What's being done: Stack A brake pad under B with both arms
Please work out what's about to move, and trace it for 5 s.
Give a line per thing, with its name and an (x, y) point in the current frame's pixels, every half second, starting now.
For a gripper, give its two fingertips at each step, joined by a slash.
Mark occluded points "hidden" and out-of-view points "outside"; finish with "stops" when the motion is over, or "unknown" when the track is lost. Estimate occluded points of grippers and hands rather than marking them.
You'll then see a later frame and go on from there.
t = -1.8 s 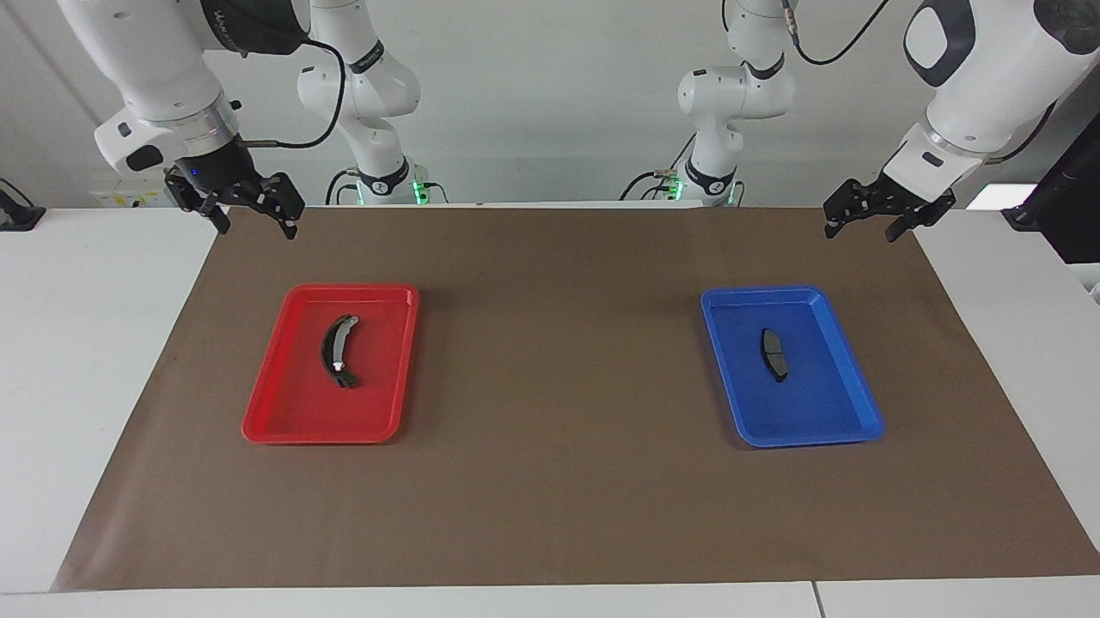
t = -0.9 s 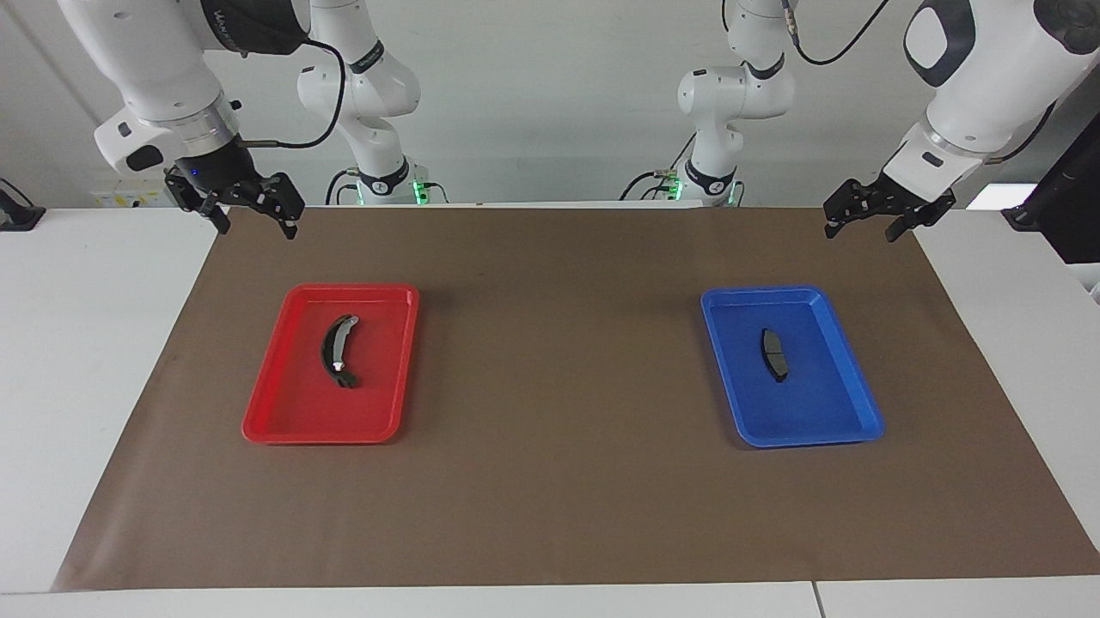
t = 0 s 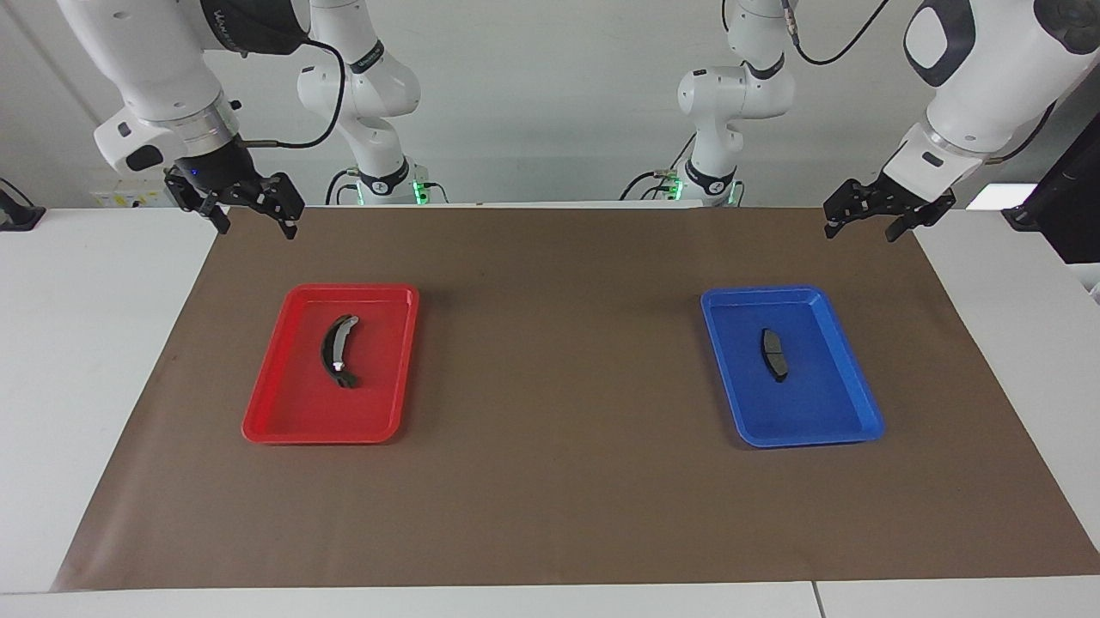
small dark brake pad: (773, 354) (773, 354) (773, 354) (773, 354) (774, 353) (775, 351) (777, 349) (720, 343) (616, 346) (585, 349) (576, 350)
robot's left gripper: (835, 231)/(892, 234) (835, 231)/(892, 234) (834, 238)/(891, 240) (797, 301)/(847, 302) (760, 334)/(805, 336) (754, 346)/(797, 349) (766, 346)/(784, 347) (726, 333)/(745, 334) (601, 339)/(618, 341) (567, 343)/(584, 346) (560, 339)/(603, 344)
robot's right gripper: (226, 229)/(288, 234) (226, 229)/(288, 234) (226, 229)/(288, 234) (226, 229)/(288, 234) (226, 229)/(288, 234) (226, 229)/(288, 234) (226, 229)/(288, 234) (226, 229)/(288, 234) (253, 272)/(311, 274) (294, 335)/(345, 332) (311, 350)/(359, 345)

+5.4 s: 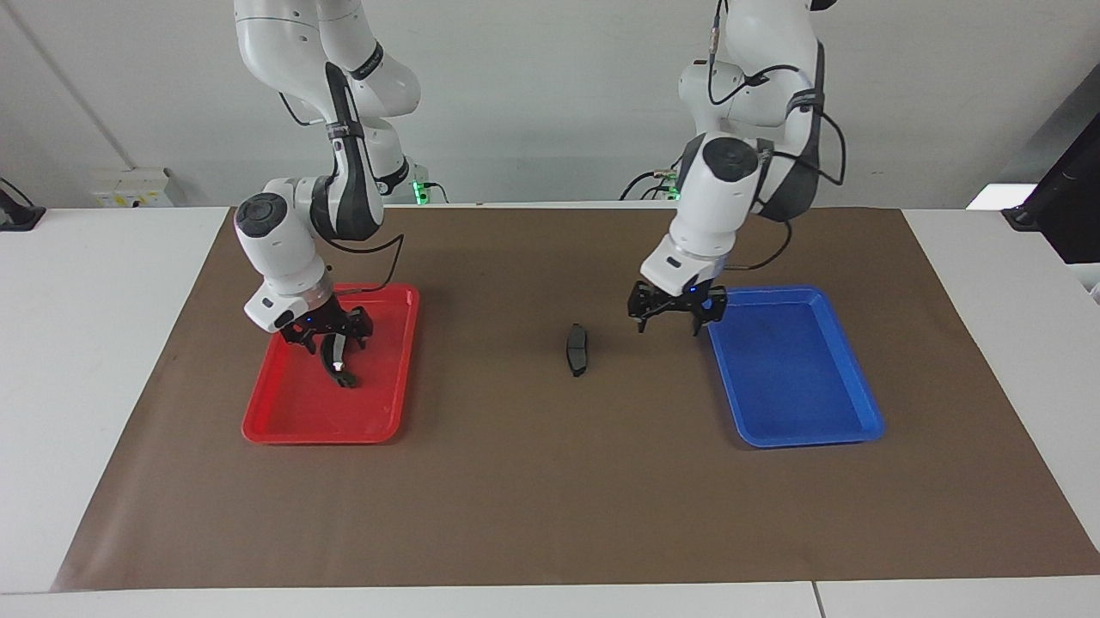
curved grey brake shoe: (339, 350) (339, 350) (338, 349) (360, 342) (433, 331) (517, 328) (563, 338) (572, 345) stops
robot's left gripper: (647, 329)/(696, 331) (786, 288)/(839, 287) (849, 230)/(906, 233) stops
robot's right gripper: (315, 351)/(361, 347) (315, 351)/(358, 347) (322, 353)/(344, 351) (332, 344)/(353, 344) (420, 327)/(443, 326) (504, 325)/(526, 325) (552, 338)/(573, 339) (553, 344)/(573, 345) (554, 345)/(574, 346) (549, 345)/(582, 346) (515, 336)/(563, 340)

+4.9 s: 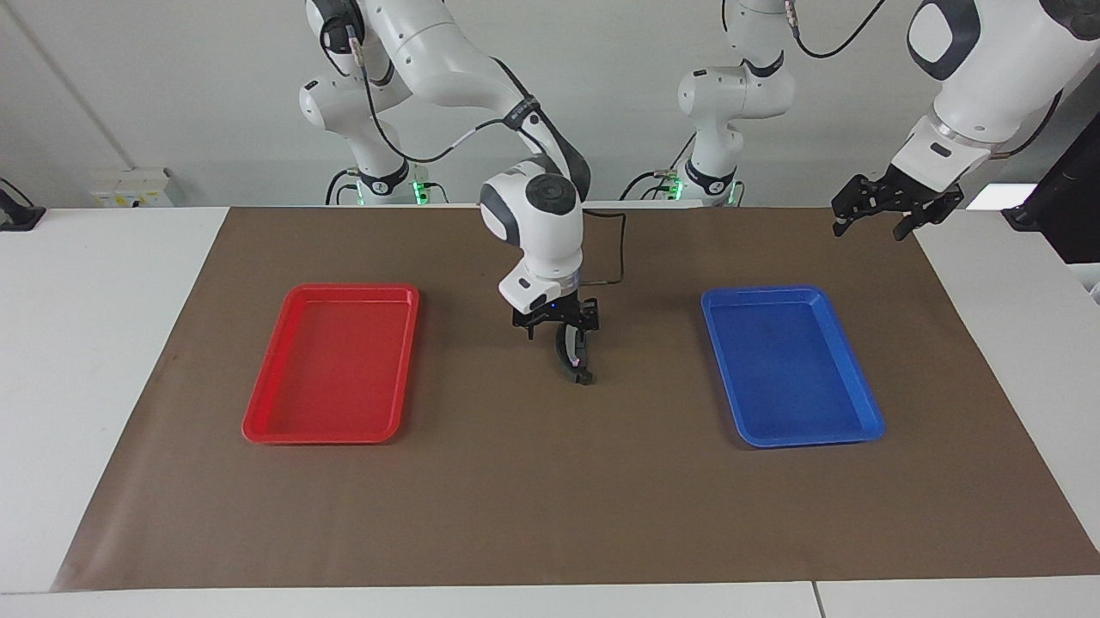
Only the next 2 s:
robot's right gripper: (533, 338)/(580, 340) (407, 323)/(460, 331) (283, 301)/(339, 310) (238, 236)/(295, 246) (238, 219)/(297, 229)

